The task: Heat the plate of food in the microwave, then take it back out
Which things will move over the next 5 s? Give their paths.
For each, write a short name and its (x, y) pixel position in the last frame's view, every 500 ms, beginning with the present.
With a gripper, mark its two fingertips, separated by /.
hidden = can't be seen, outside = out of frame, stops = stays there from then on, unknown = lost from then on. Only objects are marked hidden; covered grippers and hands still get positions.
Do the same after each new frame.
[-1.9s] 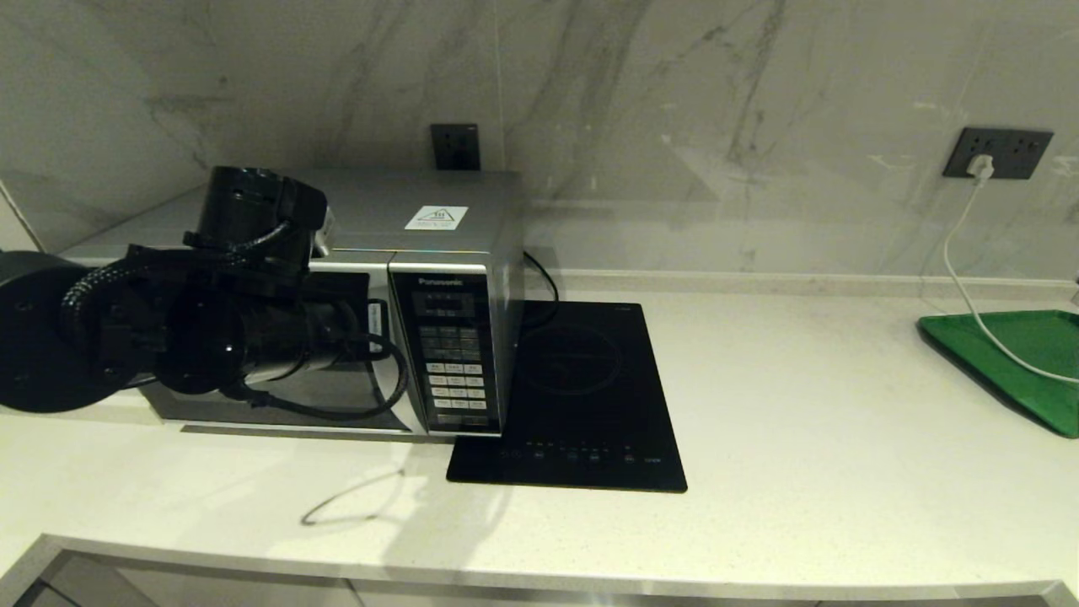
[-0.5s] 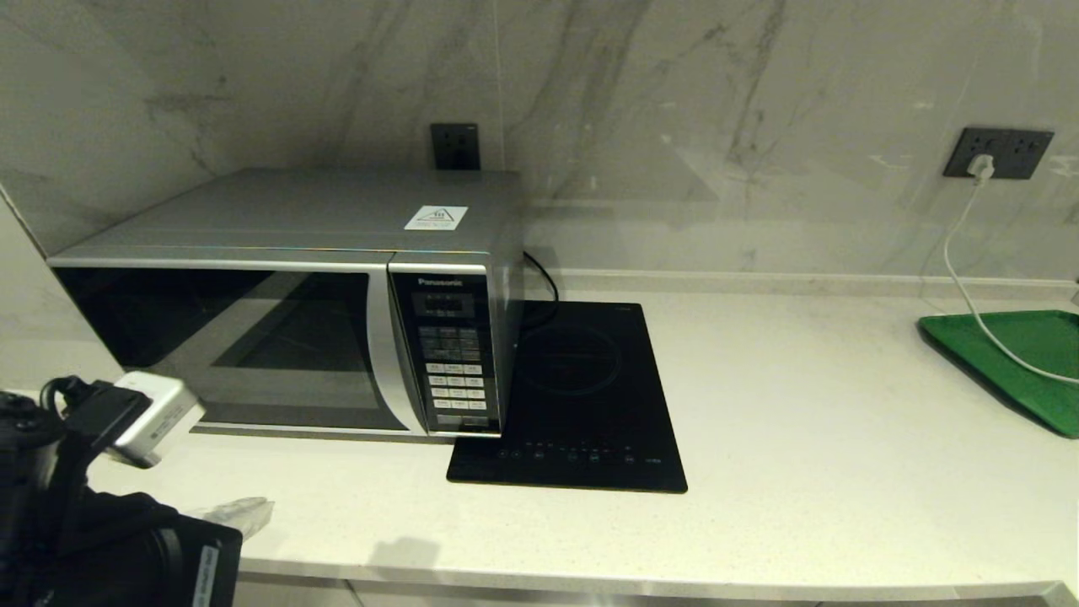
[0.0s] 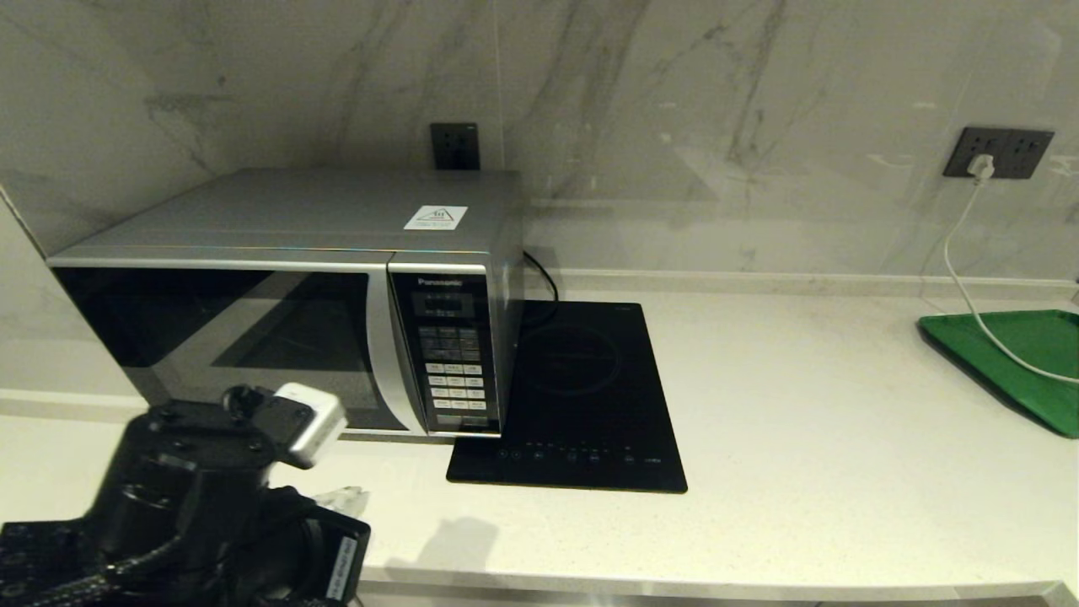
robot's left gripper: (360, 486)/(362, 487) (449, 463)/(451, 464) (452, 450)/(454, 451) (469, 444)/(471, 444) (479, 437)/(481, 437) (485, 431)/(487, 431) (483, 429)/(485, 429) (479, 416)/(481, 417) (474, 429)/(476, 430) (420, 466)/(422, 467) (128, 272)/(132, 273)

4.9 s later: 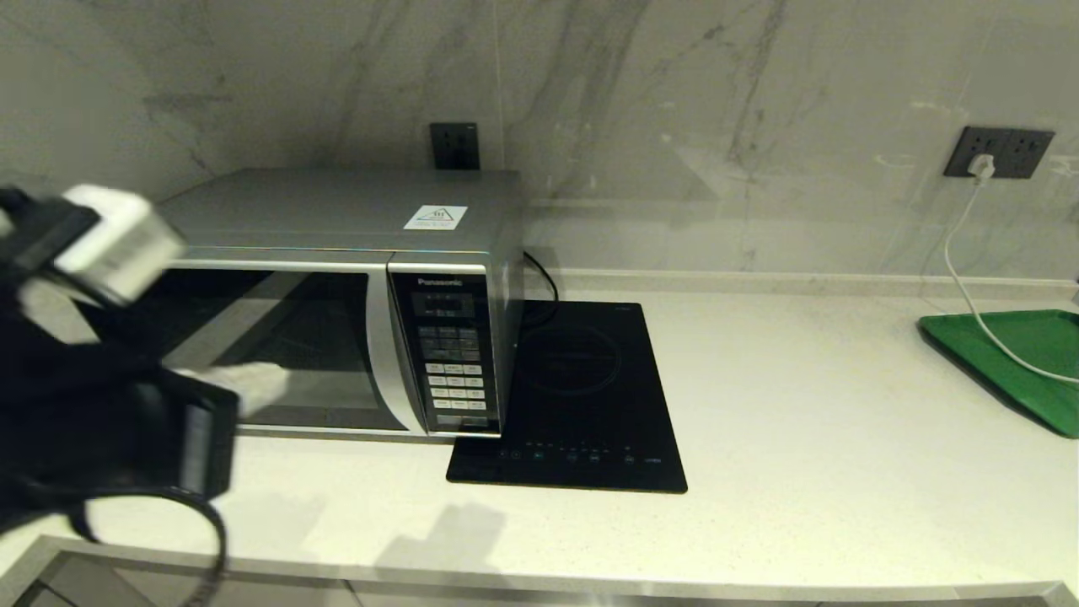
robot's left gripper: (273, 358)/(276, 359) outside outside outside outside outside outside outside (190, 288)/(191, 287) (285, 390)/(282, 386) (326, 396)/(322, 405)

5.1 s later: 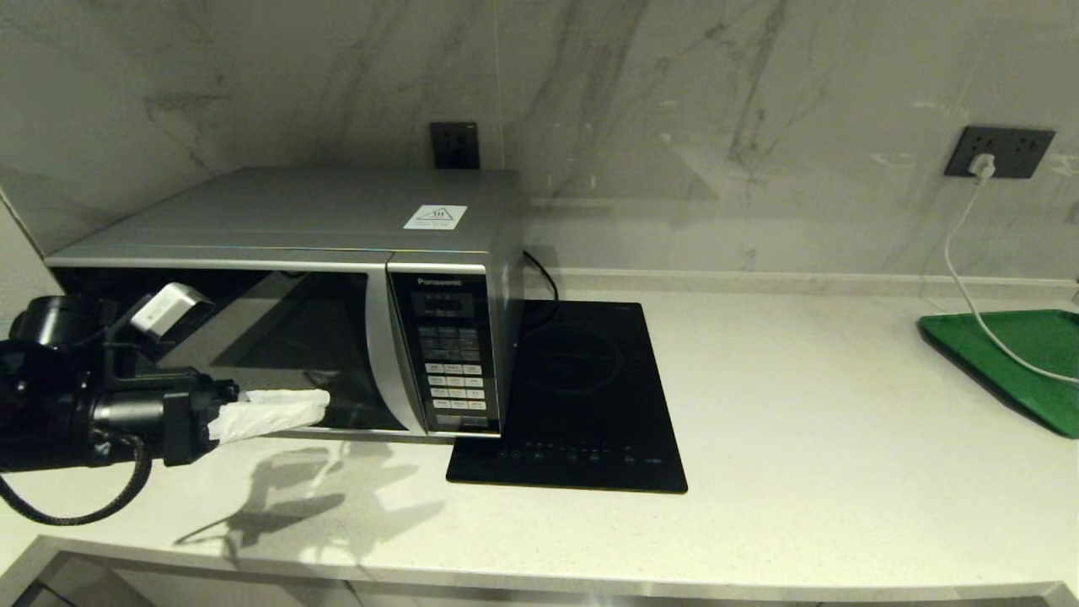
robot's left gripper: (331, 396)/(327, 407) (355, 387)/(358, 401) (372, 375)/(377, 394) (387, 372)/(393, 397) (402, 373)/(406, 405) (410, 379)/(414, 411) (398, 399)/(395, 423) (345, 411)/(350, 427) (197, 392)/(216, 399) (166, 248)/(167, 248) (262, 161)/(265, 161)

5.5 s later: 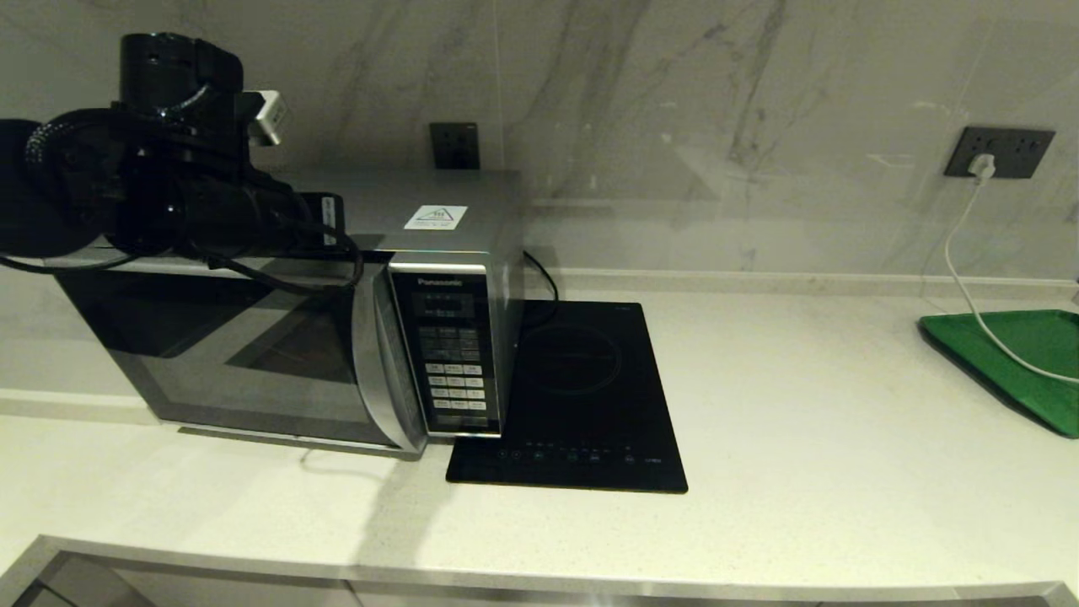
microwave door: (251, 352) (248, 358) (231, 385) (206, 413) (184, 430) (180, 433) (142, 446) (72, 456) (46, 457) (40, 455) (34, 454)
robot's left gripper: (333, 221)/(335, 221) (326, 248)/(329, 248) (296, 270)/(298, 270) (113, 278)/(117, 279) (73, 259)/(77, 259) (149, 304)/(153, 304) (190, 366)/(194, 366) (111, 401)/(115, 401) (0, 424)/(4, 423) outside outside

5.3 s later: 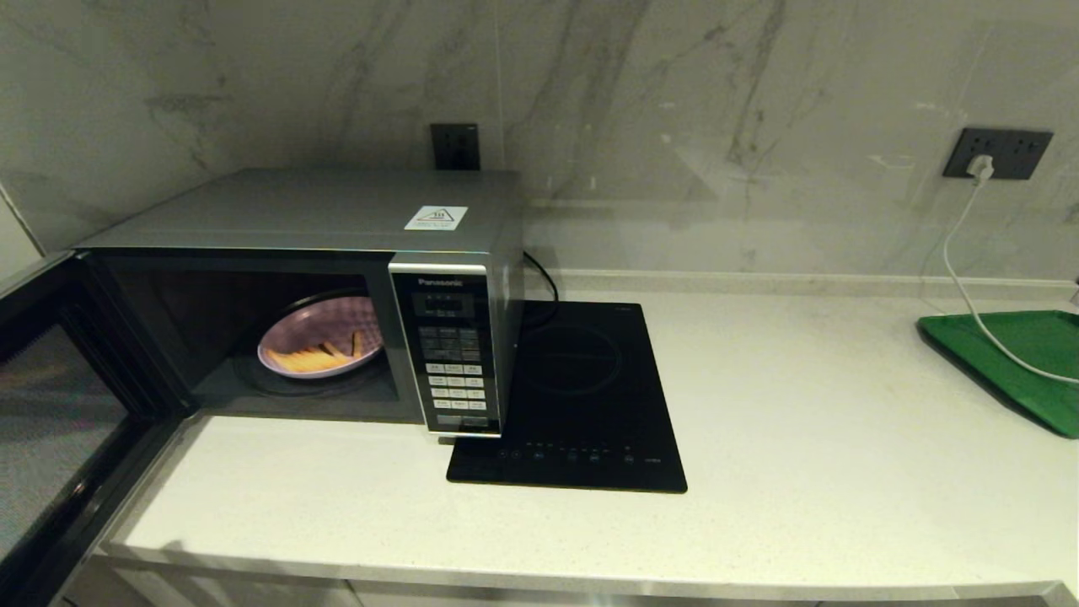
robot's left gripper: outside outside (57, 447)/(61, 445) (219, 448)/(227, 438) (272, 429)/(300, 373) (287, 422)/(305, 351) (288, 433)/(308, 361) (292, 437)/(314, 363) (294, 442)/(319, 368) (293, 448)/(319, 374) (297, 437)/(318, 381)

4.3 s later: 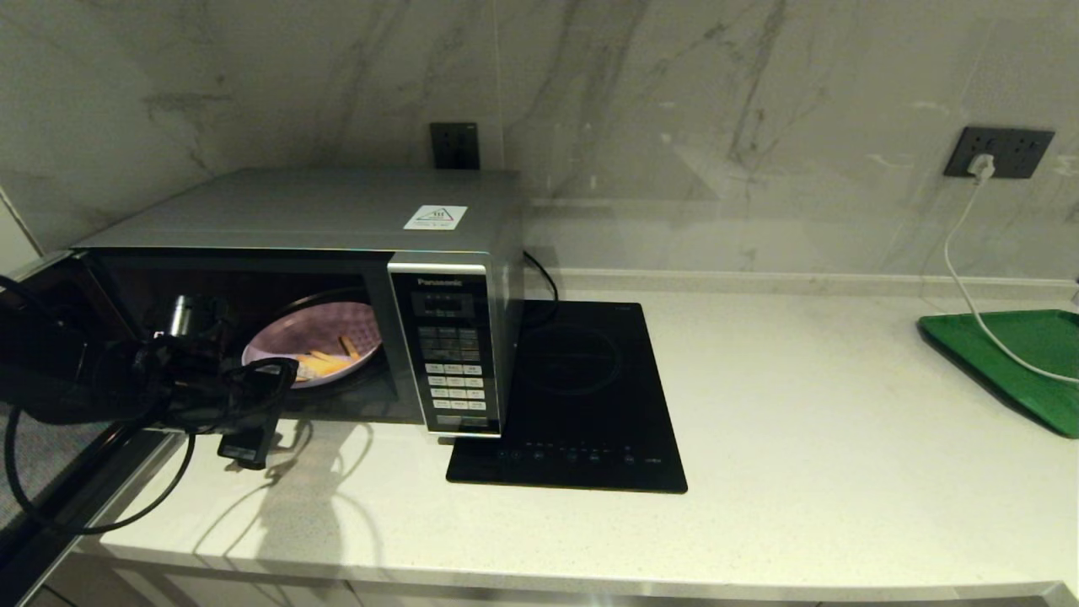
purple plate of fries: (314, 346) (312, 347) (318, 350) (325, 352) (331, 353) (334, 343) (321, 353) (300, 362) (287, 425) (322, 535) (424, 561)
robot's left gripper: (294, 446)/(319, 372) (292, 448)/(319, 374) (307, 422)/(318, 393) (314, 411)/(316, 406) (317, 394)/(319, 389) (317, 384)/(319, 379) (298, 394)/(300, 389) (269, 405)/(271, 399) (236, 474)/(240, 467) outside outside

